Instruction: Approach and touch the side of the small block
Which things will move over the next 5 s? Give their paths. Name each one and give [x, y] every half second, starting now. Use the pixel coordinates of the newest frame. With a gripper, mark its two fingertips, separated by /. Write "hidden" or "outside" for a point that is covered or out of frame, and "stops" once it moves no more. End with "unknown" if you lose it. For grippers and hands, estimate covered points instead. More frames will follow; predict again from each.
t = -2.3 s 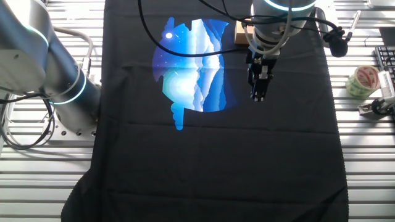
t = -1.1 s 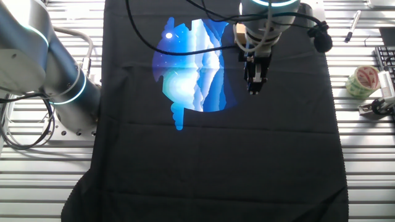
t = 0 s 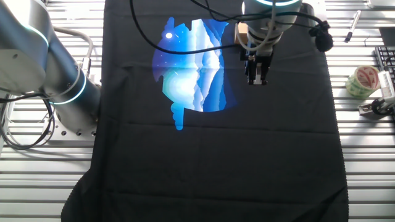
gripper: [253, 83]/[253, 83] [250, 85]/[250, 85] [248, 87]/[248, 87] stops

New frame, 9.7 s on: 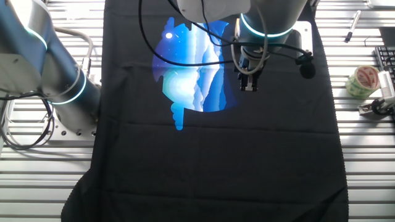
gripper: [245, 86]/[245, 86] [245, 86]/[245, 86] [243, 87]/[243, 87] [246, 86]/[246, 86] [245, 83]/[245, 83] [247, 77]/[247, 77] [247, 73]/[247, 73] [247, 68]/[247, 68] [247, 64]/[247, 64] [246, 61]/[246, 61] [247, 58]/[247, 58]

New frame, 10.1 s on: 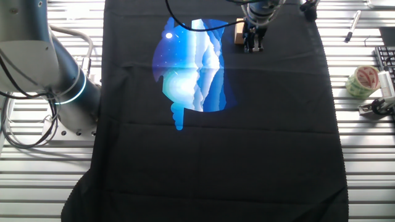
gripper: [248, 53]/[248, 53] [248, 53]/[248, 53] [247, 51]/[247, 51] [247, 48]/[247, 48] [247, 46]/[247, 46] [247, 45]/[247, 45] stops

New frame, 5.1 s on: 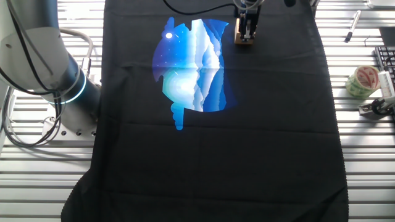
gripper: [245, 42]/[245, 42] [245, 42]/[245, 42] [245, 42]/[245, 42] [245, 42]/[245, 42] [245, 45]/[245, 45] [245, 45]/[245, 45] [245, 41]/[245, 41] [243, 35]/[243, 35] [240, 31]/[240, 31] stops

